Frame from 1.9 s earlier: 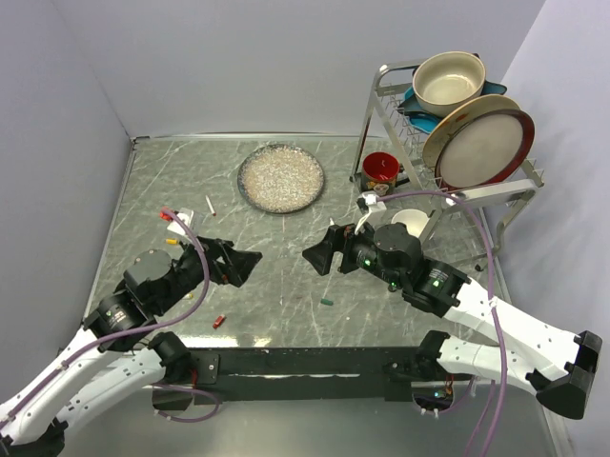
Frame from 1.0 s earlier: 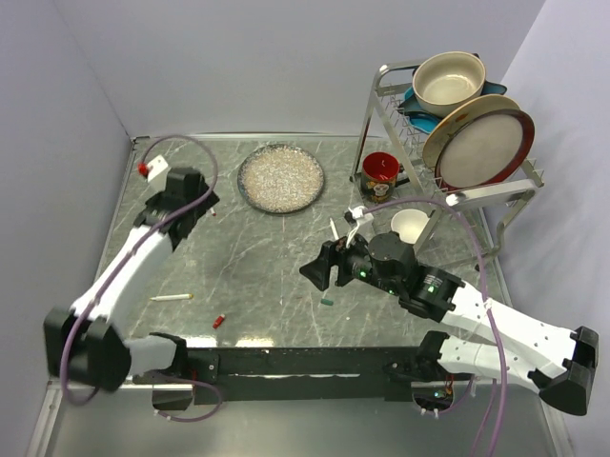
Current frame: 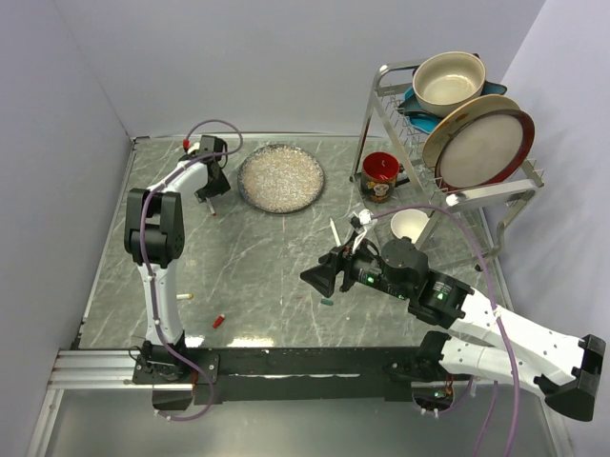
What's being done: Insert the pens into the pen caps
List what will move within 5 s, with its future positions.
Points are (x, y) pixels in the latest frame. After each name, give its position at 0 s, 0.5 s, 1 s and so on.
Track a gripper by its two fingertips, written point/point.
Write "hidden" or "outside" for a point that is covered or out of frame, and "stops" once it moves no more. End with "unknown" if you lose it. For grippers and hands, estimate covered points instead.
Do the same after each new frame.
white pen with red tip: (211, 206) (211, 206) (215, 224) (270, 243) (265, 263) (266, 269) (264, 269) (288, 269) (318, 268) (329, 268) (343, 263)
robot's left gripper: (205, 200)/(220, 194) (201, 203)/(211, 199) (207, 212)/(207, 212) (273, 230)/(273, 230) (265, 249)/(265, 249) (265, 259)/(265, 259) (264, 258)/(264, 258) (239, 235)/(256, 239) (217, 240)/(242, 247) (221, 261)/(238, 275) (221, 286)/(233, 300)
robot's right gripper: (301, 274)/(318, 259) (300, 274)/(318, 259) (298, 276)/(317, 262) (290, 282)/(306, 270) (277, 287)/(288, 277) (263, 281)/(270, 275) (258, 276)/(258, 276) (281, 275)/(282, 275) (313, 271)/(313, 271) (323, 272)/(324, 272) (337, 266)/(338, 265)

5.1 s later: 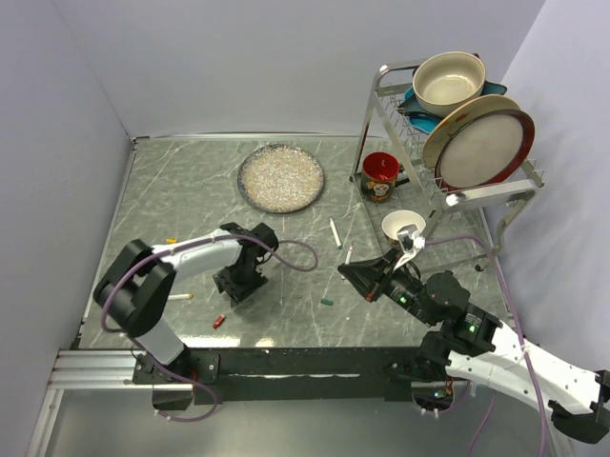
white pen with red tip: (347, 262) (351, 260) (351, 260) (355, 260) (356, 260) (358, 259) (360, 259) (359, 261) (332, 277) (313, 282) (301, 280)
red pen cap: (219, 322) (219, 322) (214, 326) (214, 326) (213, 326) (213, 326) (211, 325) (230, 297) (253, 256) (278, 238) (290, 251)
robot's left gripper: (221, 292)/(233, 305) (215, 301)/(225, 315) (219, 295)/(230, 308) (208, 308)/(219, 323) (208, 312)/(218, 326) (213, 314)/(220, 324) (212, 321)/(216, 325) (234, 295)/(234, 296) (251, 242)/(251, 242) (278, 235)/(278, 235) (288, 246)/(288, 246)
robot's right gripper: (339, 265)/(340, 264) (343, 263)/(343, 263) (343, 263)/(343, 263) (347, 263)/(347, 262) (348, 262)/(349, 262) (350, 262)/(350, 261) (352, 261)/(352, 261) (352, 262)/(352, 261) (319, 285)/(319, 284) (304, 286)/(305, 285) (295, 285)/(296, 284)

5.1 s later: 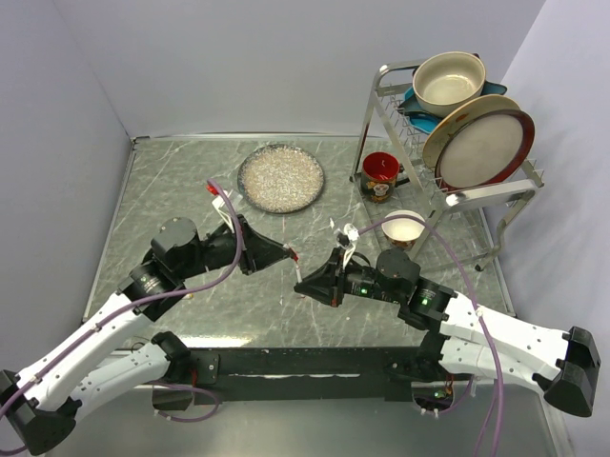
white pen with red tip: (298, 279) (298, 281) (299, 283) (299, 285) (298, 283) (297, 283) (297, 283) (297, 282) (297, 275) (299, 268) (301, 265)
red pen cap: (294, 255) (293, 260) (293, 264) (293, 268) (292, 266) (292, 266) (293, 268) (292, 267) (291, 259) (291, 252) (294, 248)
robot's left gripper: (289, 251)/(289, 251) (288, 256)/(288, 256) (289, 259)/(290, 259) (290, 265)/(291, 265) (289, 270)/(296, 277) (289, 259)/(298, 268) (292, 254)/(297, 260) (294, 261)/(294, 261) (294, 248)/(295, 249) (294, 246)/(294, 247) (296, 242)/(297, 242)
robot's right gripper: (295, 285)/(296, 284) (295, 287)/(296, 286) (296, 290)/(297, 289) (296, 293)/(296, 292) (295, 291)/(295, 290) (294, 290)/(294, 289) (294, 290)/(294, 289) (294, 290)/(294, 289) (292, 276)/(293, 275) (296, 271)/(296, 270) (298, 267)/(299, 266)

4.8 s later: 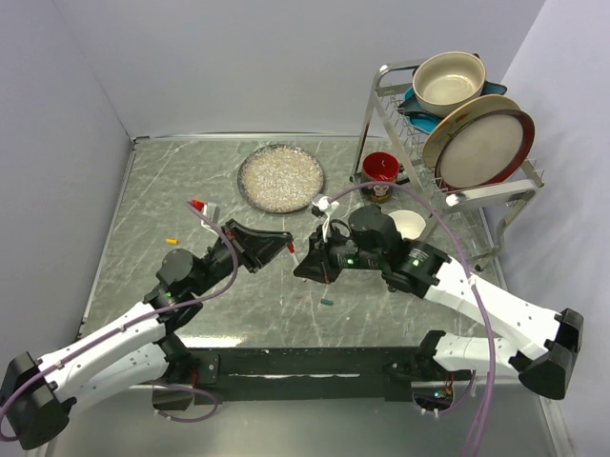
white pen with red tip: (297, 264) (305, 266) (310, 266) (304, 256) (292, 266) (280, 285) stops
red pen cap: (291, 248) (298, 248) (302, 250) (298, 239) (289, 248) (279, 269) stops
robot's left gripper: (294, 242)/(294, 242) (301, 243)/(301, 243) (304, 247)/(304, 247) (300, 233)/(300, 233) (292, 242)/(292, 242) (278, 264)/(280, 264) (265, 262)/(280, 259) (221, 222)/(249, 219) (211, 242)/(240, 239) (213, 245)/(241, 243) (218, 247)/(246, 248)
robot's right gripper: (294, 266)/(295, 265) (302, 270)/(303, 269) (308, 269)/(309, 268) (300, 260)/(301, 259) (299, 260)/(309, 244) (317, 275)/(329, 250) (320, 259)/(339, 244) (295, 224)/(315, 216) (324, 217)/(339, 214) (328, 225)/(340, 223) (331, 225)/(334, 225)

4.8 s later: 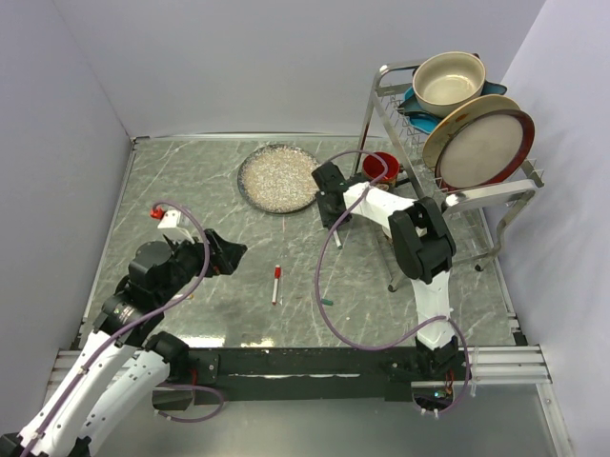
white pen with green tip: (335, 233) (328, 241) (305, 245) (285, 246) (270, 251) (263, 257) (247, 253) (226, 249) (221, 253) stops
robot's left gripper: (216, 246)/(244, 246) (237, 251)/(259, 257) (260, 274)/(273, 276) (269, 261)/(275, 264) (275, 260)/(276, 264) (277, 267)/(278, 268) (259, 258)/(260, 259) (234, 255)/(235, 255) stops
robot's right gripper: (329, 226)/(338, 224) (332, 228)/(332, 228) (302, 231)/(302, 231) (277, 235)/(277, 235) (268, 237)/(268, 237) (262, 246)/(262, 246) (287, 254)/(299, 253) (321, 284)/(331, 295) (328, 290)/(336, 303) (324, 289)/(332, 302) (328, 295)/(336, 307)

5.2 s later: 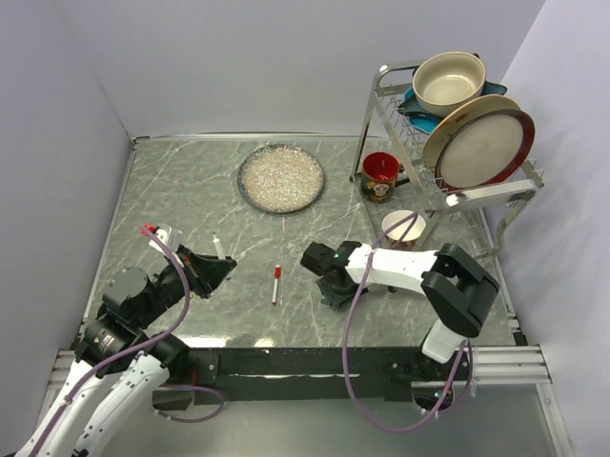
white pen with green tip: (221, 256) (221, 256) (220, 256) (220, 254) (231, 258) (254, 272) (257, 276) (258, 277) (258, 278) stops
green pen cap: (327, 302) (319, 302) (311, 298) (305, 286) (304, 271) (294, 253) (278, 244) (267, 246) (261, 247) (258, 248) (257, 260)
robot's left gripper: (232, 259)/(234, 260) (232, 259)/(234, 260) (232, 259)/(233, 260) (230, 257)/(231, 257) (242, 262)/(243, 262) (265, 282)/(265, 282) (267, 286)/(268, 287) (268, 287)/(268, 288) stops
robot's right gripper: (327, 293)/(334, 306) (325, 298)/(326, 300) (316, 295)/(318, 297) (305, 286)/(307, 287) (307, 264)/(310, 264) (294, 243)/(296, 242) (276, 235)/(278, 235) (265, 236)/(266, 235) (260, 237)/(262, 236) (258, 239)/(259, 238) (255, 253)/(257, 251)

